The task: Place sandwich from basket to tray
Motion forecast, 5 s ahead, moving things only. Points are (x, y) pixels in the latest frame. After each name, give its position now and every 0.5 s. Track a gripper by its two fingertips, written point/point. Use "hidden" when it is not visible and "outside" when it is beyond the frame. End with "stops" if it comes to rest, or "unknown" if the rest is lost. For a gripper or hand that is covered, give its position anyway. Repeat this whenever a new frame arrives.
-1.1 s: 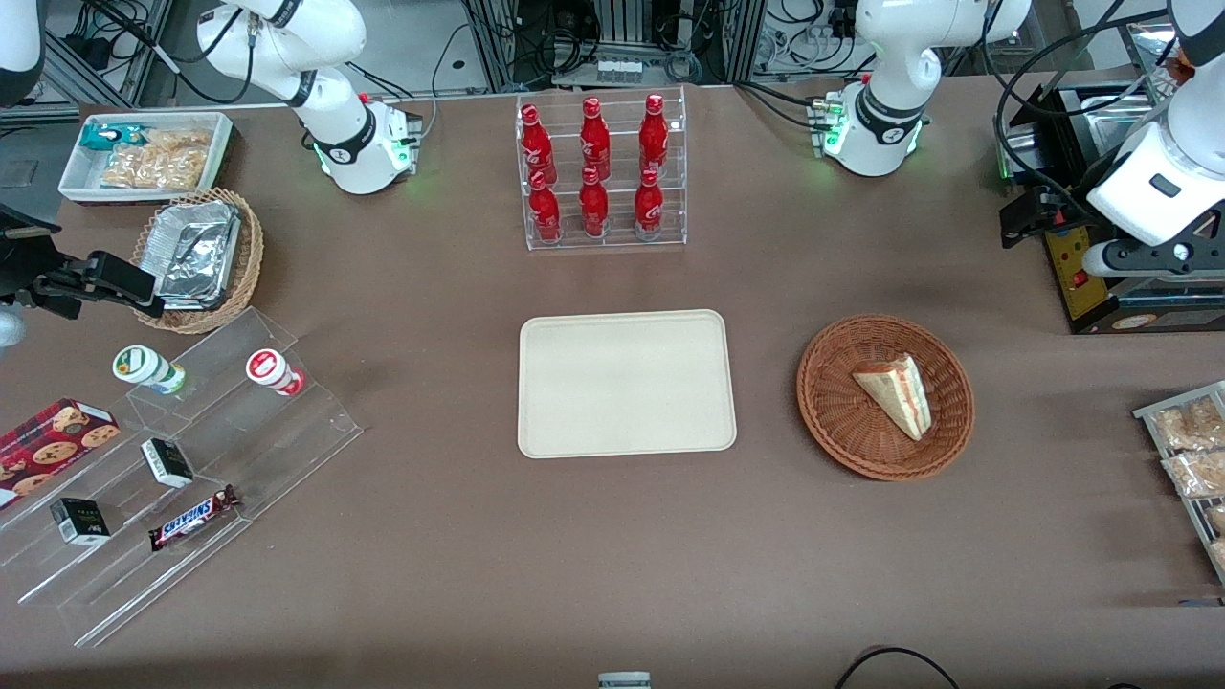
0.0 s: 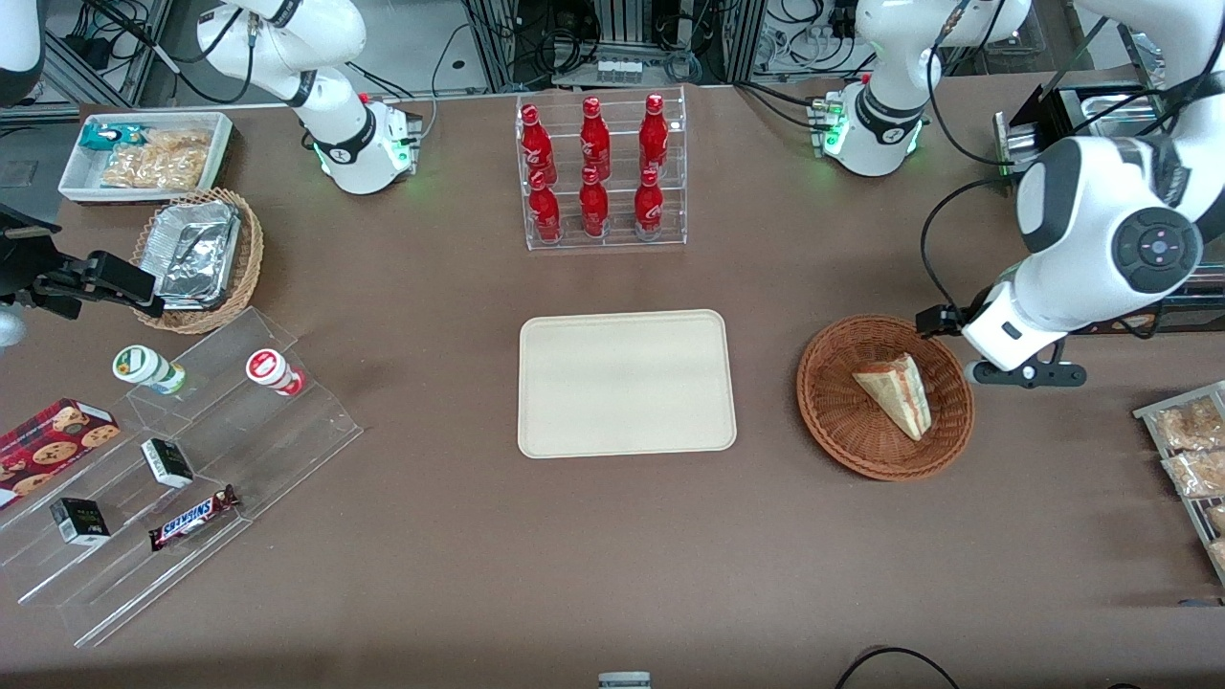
triangular sandwich: (894, 392) (894, 392) (894, 392) (894, 392) (891, 392) (856, 391) (759, 393) (671, 383) (637, 374) stops
gripper: (925, 333)/(988, 335) (900, 360)/(956, 356) (899, 384)/(940, 356) (886, 391)/(921, 358) (886, 386)/(908, 365) (863, 371)/(871, 365) (749, 373)/(757, 370) (663, 359)/(671, 357) (627, 350)/(637, 348) (605, 354)/(652, 346) (664, 352)/(721, 335)

